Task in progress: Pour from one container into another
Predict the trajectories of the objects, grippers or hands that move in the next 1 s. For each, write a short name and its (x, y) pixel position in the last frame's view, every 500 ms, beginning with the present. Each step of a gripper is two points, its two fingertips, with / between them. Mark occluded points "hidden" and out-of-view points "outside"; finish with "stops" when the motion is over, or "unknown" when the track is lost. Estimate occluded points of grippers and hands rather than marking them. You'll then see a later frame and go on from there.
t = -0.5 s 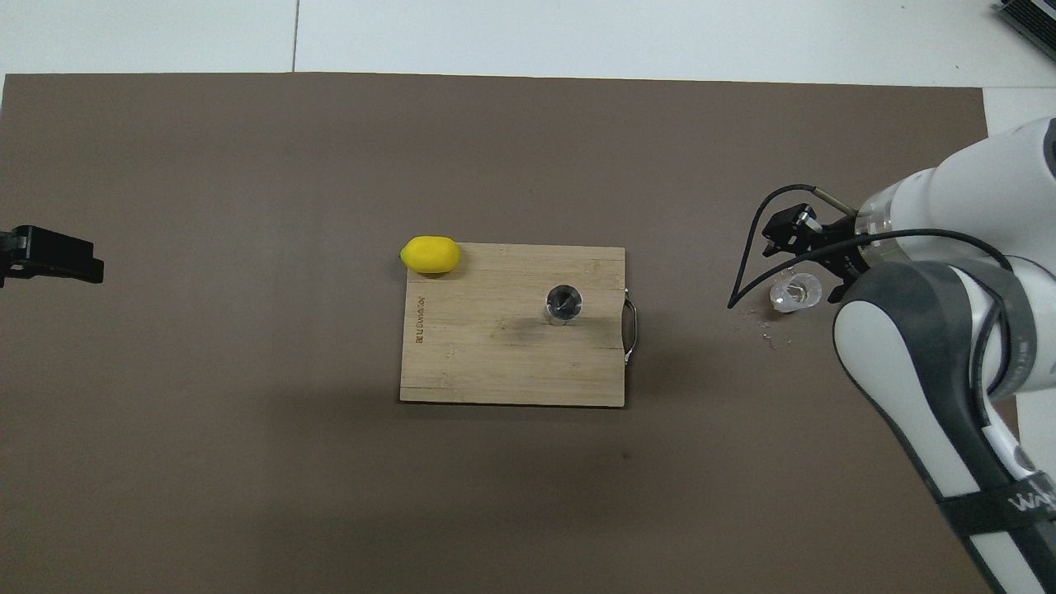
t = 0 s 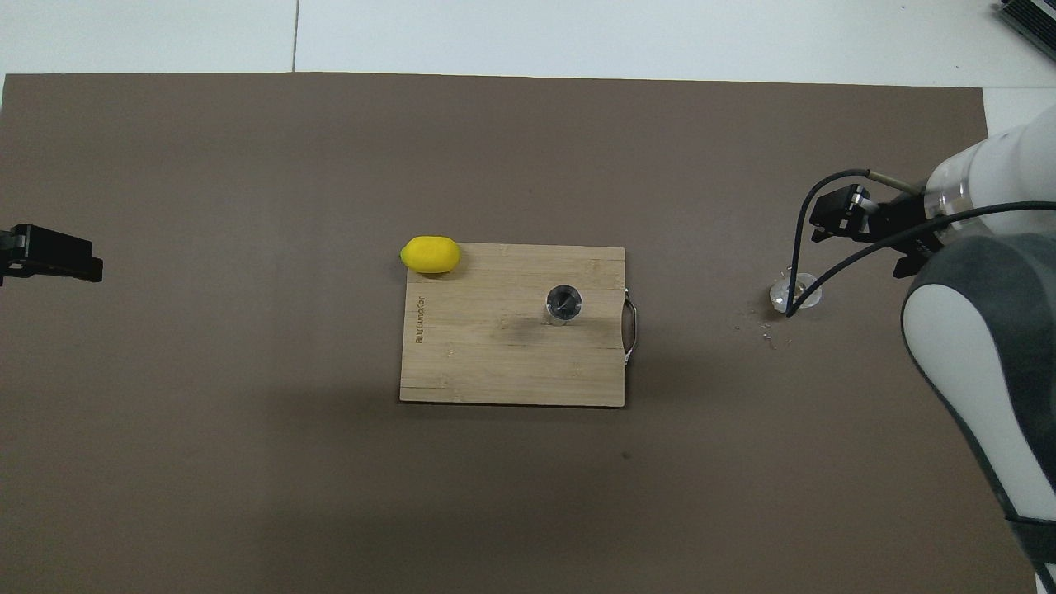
robot's right gripper: (895, 266)/(819, 234) (921, 267)/(838, 243) (949, 287)/(859, 266)

